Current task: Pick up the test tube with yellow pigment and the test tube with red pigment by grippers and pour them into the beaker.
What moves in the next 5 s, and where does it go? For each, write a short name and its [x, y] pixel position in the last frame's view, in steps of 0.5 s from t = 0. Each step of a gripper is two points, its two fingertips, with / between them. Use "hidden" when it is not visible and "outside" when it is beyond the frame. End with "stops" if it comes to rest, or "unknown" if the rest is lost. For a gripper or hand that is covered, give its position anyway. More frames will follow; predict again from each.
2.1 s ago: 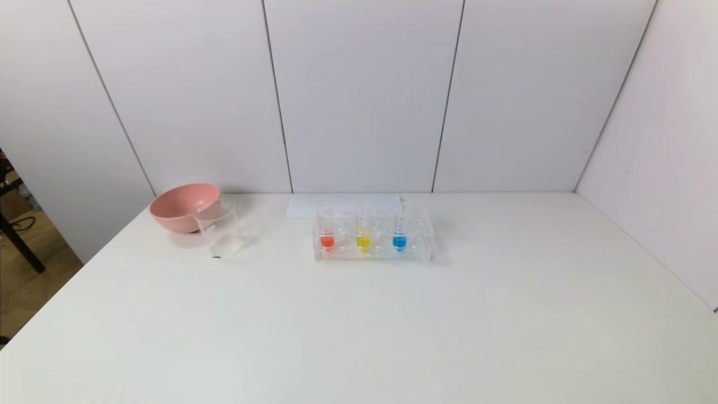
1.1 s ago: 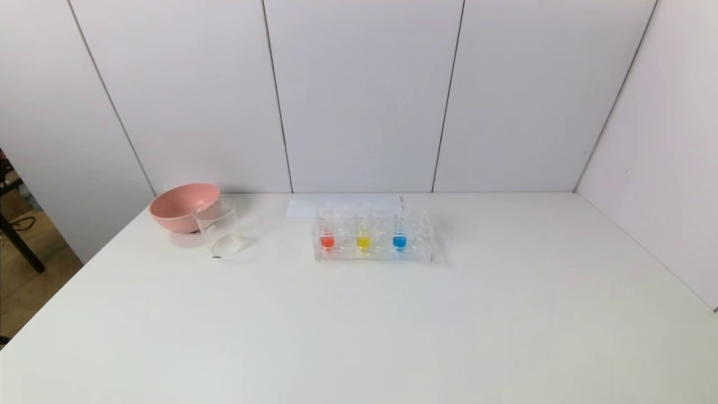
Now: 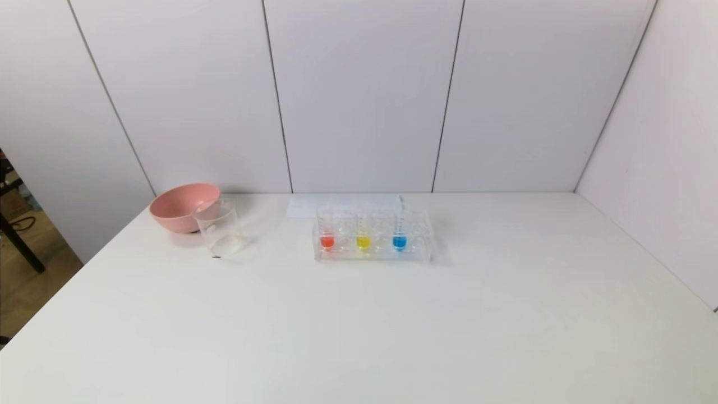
robot's left gripper: outside outside/[17, 352] [26, 231]/[93, 250] [123, 201]/[179, 215] [198, 192]/[250, 203] [256, 198]/[305, 208] [284, 208]/[330, 218] [293, 210]/[338, 218] [297, 218]/[341, 224] stops

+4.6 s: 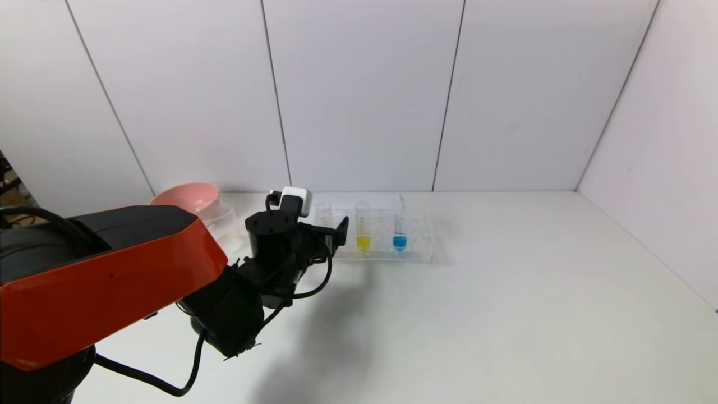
test tube with red liquid: [326, 230] [326, 230] [326, 230] [326, 230] [326, 230] [326, 228] [326, 225] [324, 217] [318, 199] [307, 180] [281, 175]
robot's left gripper: [300, 214]/[345, 220] [301, 215]/[345, 221] [304, 211]/[348, 217] [306, 213]/[349, 219] [310, 215]/[341, 219] [323, 216]/[333, 218] [322, 212]/[333, 214] [322, 202]/[333, 203] [315, 180]/[326, 181] [303, 163]/[316, 164] [281, 157]/[295, 158]

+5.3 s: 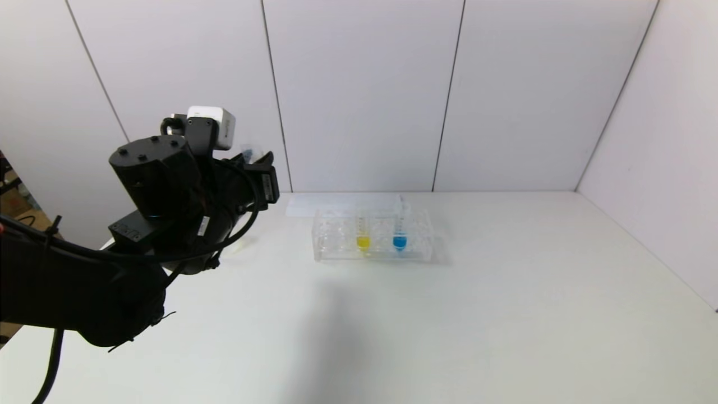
test tube with red liquid: [258, 174] [198, 163] [157, 163] [140, 166] [141, 171] [144, 177] [148, 183] [151, 189] [156, 197] [154, 201] [152, 202]
robot's left gripper: [253, 155]/[267, 156] [191, 147]/[206, 147] [149, 148]/[164, 148] [133, 151]/[148, 151] [137, 156]/[151, 155] [134, 165]/[148, 165] [140, 170]/[153, 170] [147, 177]/[159, 177] [155, 185]/[167, 185] [154, 190]/[164, 192] [156, 191]/[166, 194]

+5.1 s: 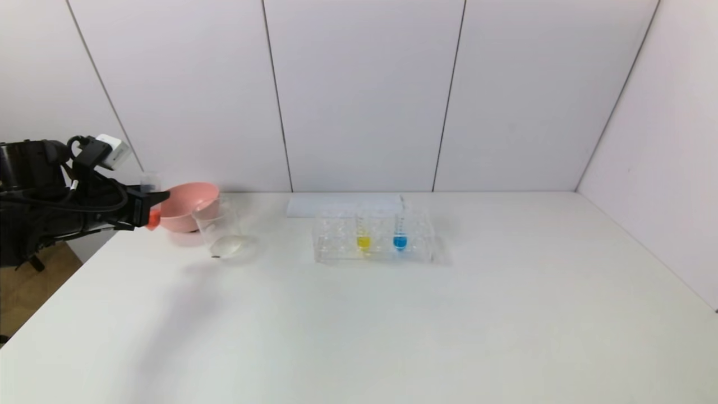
test tube with red liquid: [151, 202] [150, 202] [148, 200] [145, 199] [142, 198] [142, 197] [140, 192] [142, 191] [144, 190] [147, 190] [152, 192]

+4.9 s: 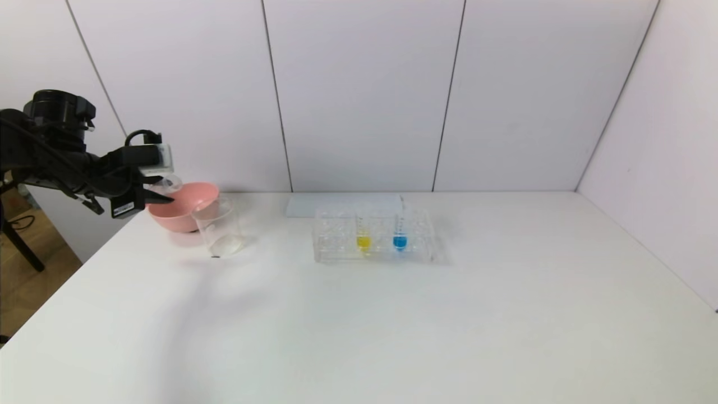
test tube with red liquid: [150, 192] [155, 193] [159, 192] [166, 190] [167, 187] [165, 186] [168, 185] [166, 188] [160, 193] stops
robot's left gripper: [168, 187]/[169, 198] [172, 190]/[173, 201] [176, 190]/[176, 200] [181, 189]/[182, 200] [183, 188]/[184, 199] [181, 189]/[182, 200] [183, 189]/[184, 200] [183, 194]/[183, 204] [176, 199]/[176, 210] stops

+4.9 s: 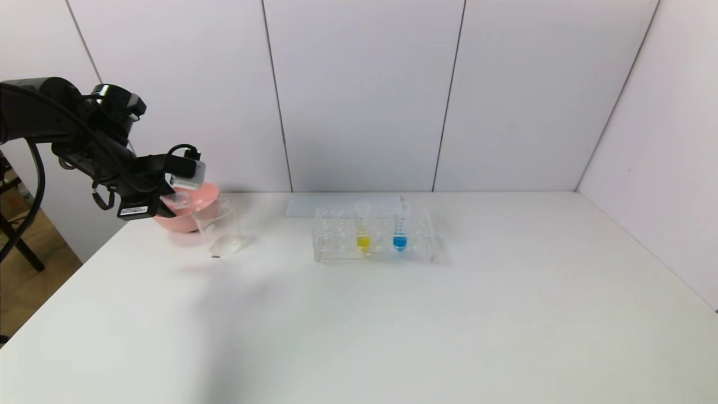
test tube with red liquid: [159, 195] [165, 193] [169, 194] [172, 196] [175, 196] [175, 196] [175, 196] [176, 196] [177, 195] stops

